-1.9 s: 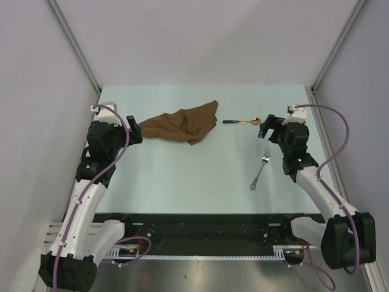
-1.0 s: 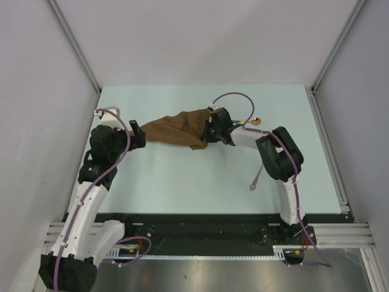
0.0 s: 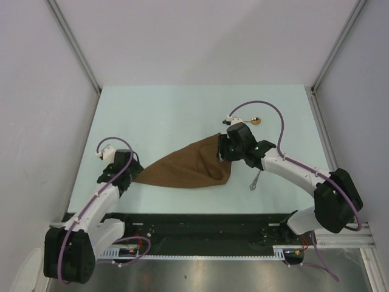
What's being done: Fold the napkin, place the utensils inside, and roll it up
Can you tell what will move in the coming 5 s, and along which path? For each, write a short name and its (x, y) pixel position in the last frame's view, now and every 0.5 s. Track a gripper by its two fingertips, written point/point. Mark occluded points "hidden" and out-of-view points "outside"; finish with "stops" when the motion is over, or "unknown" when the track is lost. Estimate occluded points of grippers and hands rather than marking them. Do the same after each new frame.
brown cloth napkin: (190, 166) (190, 166) (191, 165) (191, 165) (191, 165) (188, 151) (182, 102) (145, 118) (172, 137) (163, 142) (165, 143)
robot's left gripper: (124, 178)/(135, 167) (130, 177)/(133, 173) (135, 174)/(135, 174) (133, 173)/(133, 173) (133, 174)/(133, 174) (126, 152)/(126, 152) (97, 95)/(97, 95) (52, 83)/(52, 83) (69, 76)/(69, 76) (94, 90)/(111, 86) (92, 95)/(113, 88)
robot's right gripper: (218, 155)/(228, 154) (223, 154)/(233, 154) (223, 139)/(232, 139) (217, 133)/(224, 132) (216, 134)/(219, 133) (218, 130)/(218, 130) (230, 63)/(230, 63) (232, 70)/(232, 70) (219, 55)/(219, 55) (194, 85)/(204, 80) (204, 90)/(221, 85)

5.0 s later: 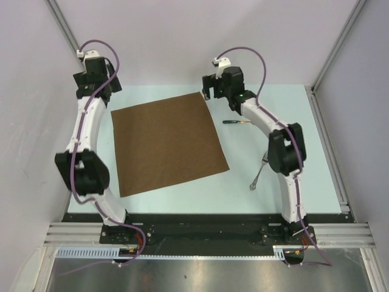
brown cloth napkin: (165, 143) (165, 143) (165, 143) (165, 143) (165, 143) (165, 143) (165, 143) (160, 140) (155, 137) (150, 134) (148, 133)
robot's left gripper: (91, 93)/(112, 86) (189, 132)/(207, 137) (231, 164)/(242, 170) (223, 165)/(232, 169) (227, 166)/(232, 170) (230, 166)/(232, 167) (230, 166)/(230, 166) (189, 130)/(189, 130) (142, 114)/(142, 114) (129, 113)/(129, 113) (120, 107)/(120, 107)
robot's right gripper: (203, 91)/(220, 86) (253, 115)/(271, 120) (280, 112)/(298, 120) (278, 117)/(296, 125) (278, 117)/(295, 126) (277, 117)/(295, 126) (278, 118)/(295, 126) (278, 118)/(296, 127) stops

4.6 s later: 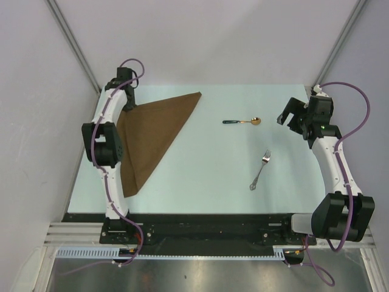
robot's left gripper: (126, 110)/(126, 110) (120, 108)/(120, 108) (117, 106)/(117, 106) (115, 105)/(115, 105) (114, 105)/(114, 105) (103, 106)/(122, 103) (102, 96)/(123, 92) (125, 110)/(145, 106) (128, 110)/(147, 106) (125, 110)/(144, 105) (125, 109)/(142, 103)
robot's right gripper: (279, 118)/(298, 127) (280, 119)/(299, 128) (281, 120)/(299, 129) (281, 121)/(300, 129) (281, 121)/(300, 130) (281, 122)/(300, 131) (241, 125)/(258, 130) (201, 110)/(208, 114) (183, 111)/(188, 114) (181, 112)/(185, 115) (181, 113)/(183, 115)

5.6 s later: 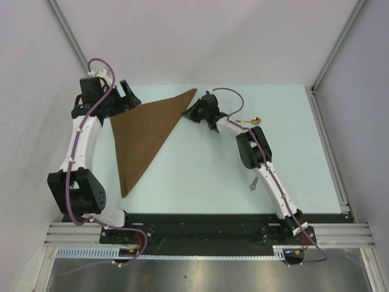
brown cloth napkin: (145, 134) (164, 132) (186, 131) stops
robot's left gripper: (122, 109)/(139, 102) (124, 111)/(141, 104) (151, 117)/(169, 114) (152, 109)/(167, 105) (156, 108)/(163, 106) (158, 108)/(164, 106) (161, 107)/(166, 105) (163, 106)/(166, 105) (165, 106)/(165, 106) (167, 106)/(167, 106) (164, 104)/(164, 104)
robot's right gripper: (183, 114)/(183, 114) (206, 118)/(206, 118) (230, 124)/(230, 124) (223, 123)/(230, 128) (229, 115)/(237, 119) (230, 118)/(239, 122) (230, 120)/(238, 124) (230, 121)/(238, 125) stops

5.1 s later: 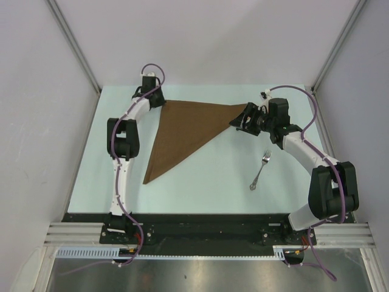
silver fork: (260, 170) (260, 170) (260, 170) (260, 170) (260, 170) (260, 170) (260, 169) (232, 147) (204, 131) (196, 128) (196, 128)
robot's left gripper: (164, 103)/(164, 103) (165, 94)/(165, 94) (163, 98)/(170, 96) (156, 95)/(171, 91) (149, 87)/(168, 84) (147, 112)/(166, 111) stops
robot's right gripper: (230, 123)/(239, 127) (230, 123)/(239, 128) (230, 124)/(239, 128) (244, 131)/(254, 136) (258, 159)/(269, 165) (255, 167)/(264, 172) (261, 169)/(261, 169) (235, 150)/(235, 150) (200, 128)/(200, 128) stops

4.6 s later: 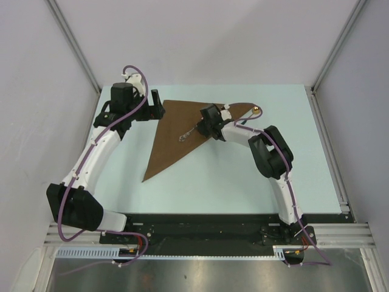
gold spoon with dark handle: (249, 118) (249, 118) (249, 118) (249, 118) hidden (248, 118) (248, 118) (248, 117) (223, 123) (203, 129) (201, 133)
robot's left gripper: (144, 111)/(164, 110) (144, 111)/(164, 110) (143, 111)/(163, 110) (143, 111)/(163, 109) (143, 112)/(163, 110) (143, 112)/(163, 110) (143, 113)/(163, 111) (143, 113)/(163, 111) (139, 112)/(158, 109) (137, 108)/(156, 105) (137, 108)/(156, 105)
robot's right gripper: (197, 127)/(197, 127) (197, 128)/(197, 128) (194, 122)/(199, 127) (236, 117)/(240, 121) (241, 129)/(243, 132) (241, 126)/(244, 129) (241, 122)/(244, 125) (244, 123)/(244, 123) (225, 127)/(225, 127) (197, 134)/(197, 134) (197, 138)/(197, 138)

